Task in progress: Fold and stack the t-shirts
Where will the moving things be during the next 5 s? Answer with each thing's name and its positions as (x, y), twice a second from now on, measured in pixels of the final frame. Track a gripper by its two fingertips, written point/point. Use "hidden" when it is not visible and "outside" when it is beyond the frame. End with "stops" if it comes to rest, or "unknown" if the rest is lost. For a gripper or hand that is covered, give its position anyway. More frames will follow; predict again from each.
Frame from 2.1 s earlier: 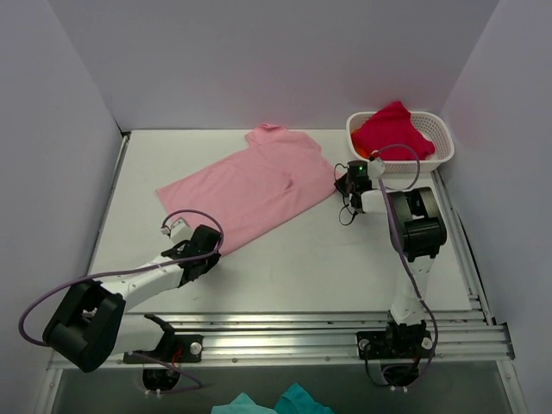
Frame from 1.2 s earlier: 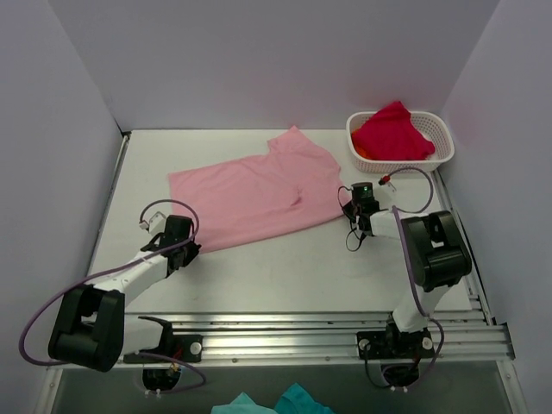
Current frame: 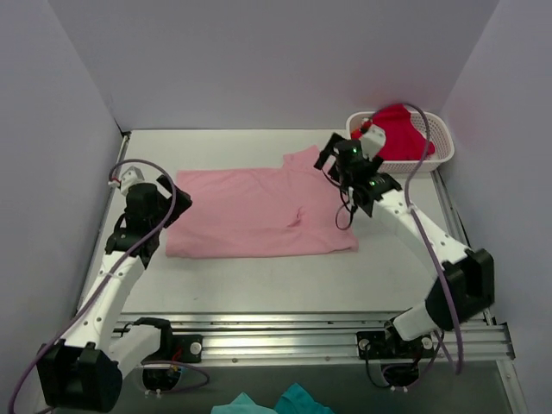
robot's left gripper: (166, 213)/(187, 195) (157, 192)/(177, 178) (168, 184)/(185, 170) (175, 174)/(190, 160) (180, 174)/(192, 164) (186, 175)/(186, 175) stops
robot's right gripper: (323, 158)/(353, 173) (330, 135)/(356, 147) (326, 132)/(350, 144) (325, 132)/(348, 143) (327, 136)/(347, 146) (314, 148)/(330, 155) (311, 142)/(327, 148) (307, 142)/(321, 147) (314, 148)/(315, 148) (317, 150)/(318, 151) (321, 139)/(322, 140)

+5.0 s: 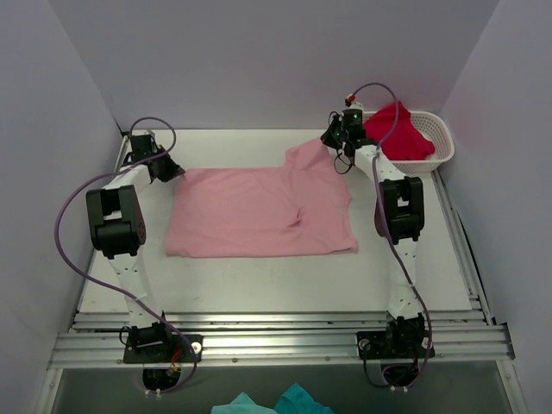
pink t-shirt: (263, 208) (263, 207) (263, 210) (261, 220) (258, 227) (255, 227) (254, 227) (254, 227) (242, 213) (234, 194) (235, 191)
robot's left gripper: (183, 171)/(183, 171) (180, 167)/(180, 167) (179, 181)/(179, 181) (172, 192)/(172, 192) (168, 210)/(168, 210) (149, 213)/(174, 201) (147, 207)/(172, 193) (164, 208)/(188, 196) (165, 204)/(188, 192) stops
robot's right gripper: (321, 137)/(323, 138) (325, 141)/(326, 142) (331, 148)/(332, 148) (329, 168)/(331, 168) (334, 194)/(336, 194) (324, 229)/(351, 241) (335, 223)/(360, 239) (327, 239)/(351, 255) (313, 213)/(315, 214) (271, 129)/(291, 139) (279, 155)/(305, 166)

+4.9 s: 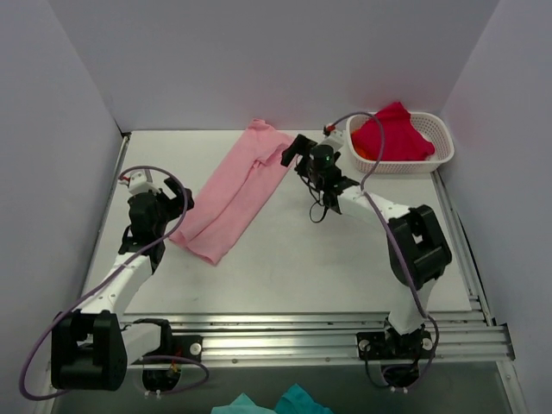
pink t-shirt: (235, 191) (235, 191) (235, 191) (241, 194) (273, 200) stops
robot's left gripper: (165, 200)/(189, 189) (164, 198)/(188, 187) (162, 198)/(186, 186) (162, 198)/(186, 187) (179, 202)/(204, 191) (216, 222)/(244, 218) (220, 279)/(246, 274) (236, 270)/(259, 262) (250, 268)/(259, 264) (250, 270)/(250, 270) (249, 261)/(249, 261)
robot's right gripper: (282, 153)/(308, 163) (219, 245)/(246, 248) (200, 245)/(222, 248) (226, 254)/(227, 254) (304, 253)/(310, 256) (303, 250)/(326, 258) (310, 258)/(331, 265) (303, 255)/(322, 261) (306, 253)/(312, 255) (308, 255)/(310, 255) (311, 250)/(313, 250)

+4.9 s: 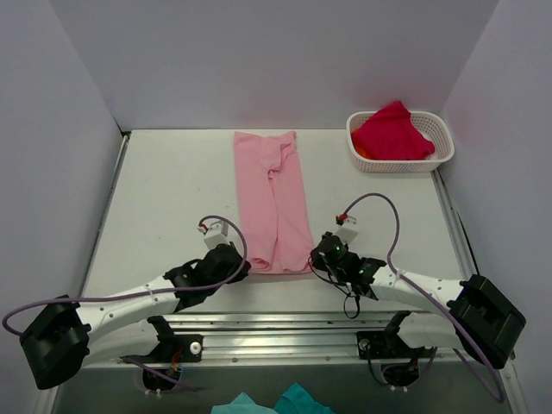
pink t-shirt: (271, 203) (268, 192) (268, 186) (268, 180) stops
robot's left gripper: (249, 264)/(249, 264) (246, 238)/(246, 238) (237, 223)/(237, 223) (237, 193)/(240, 192) (218, 134)/(237, 123) (213, 156)/(233, 147) (211, 162)/(231, 153) (211, 161)/(231, 152) (210, 162)/(230, 152) (209, 163)/(229, 153) (205, 165)/(224, 155)
robot's right gripper: (312, 252)/(314, 253) (300, 226)/(301, 226) (296, 215)/(298, 216) (289, 184)/(302, 189) (295, 131)/(320, 144) (277, 179)/(304, 188) (278, 191)/(302, 199) (284, 197)/(297, 201) (289, 202)/(291, 202) (288, 173)/(290, 174) (282, 154)/(305, 166)

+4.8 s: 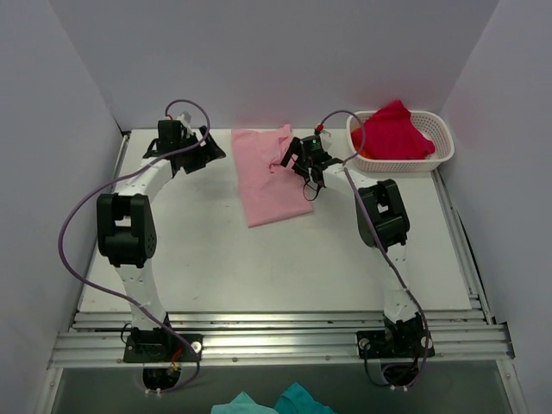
pink t-shirt: (270, 177) (270, 177) (270, 177) (270, 177) (269, 180) (264, 192) (259, 192) (256, 187) (254, 179) stops
robot's left gripper: (206, 165)/(225, 155) (203, 175)/(223, 164) (238, 234)/(257, 220) (248, 225)/(261, 209) (252, 221)/(252, 221) (243, 226)/(243, 226) (231, 212)/(231, 212) (221, 194)/(221, 194) (202, 135)/(213, 120) (192, 150)/(208, 135) (207, 202)/(225, 191)
robot's right gripper: (282, 163)/(306, 174) (294, 167)/(318, 178) (302, 199)/(326, 211) (294, 197)/(314, 207) (301, 205)/(303, 206) (292, 225)/(294, 225) (287, 201)/(289, 201) (283, 183)/(285, 184) (273, 118)/(292, 131) (295, 112)/(316, 124) (318, 129)/(339, 142)

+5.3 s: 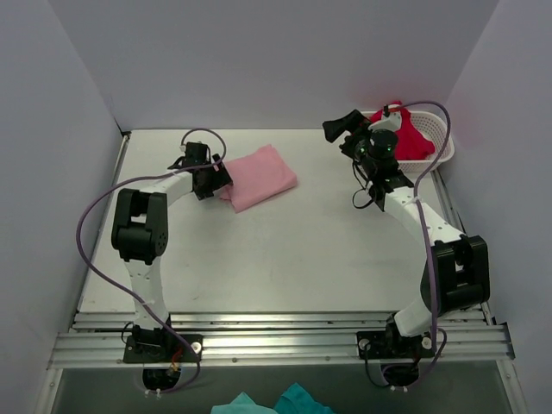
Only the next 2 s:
pink t-shirt: (254, 179) (259, 175) (184, 164) (141, 159) (141, 159)
robot's left gripper: (213, 194)/(231, 183) (230, 178)/(230, 178) (177, 152)/(177, 152) (108, 153)/(127, 136) (128, 101)/(156, 86)
robot's right gripper: (325, 123)/(347, 136) (345, 127)/(363, 143) (350, 126)/(366, 142) (347, 124)/(360, 140) (345, 131)/(361, 147)

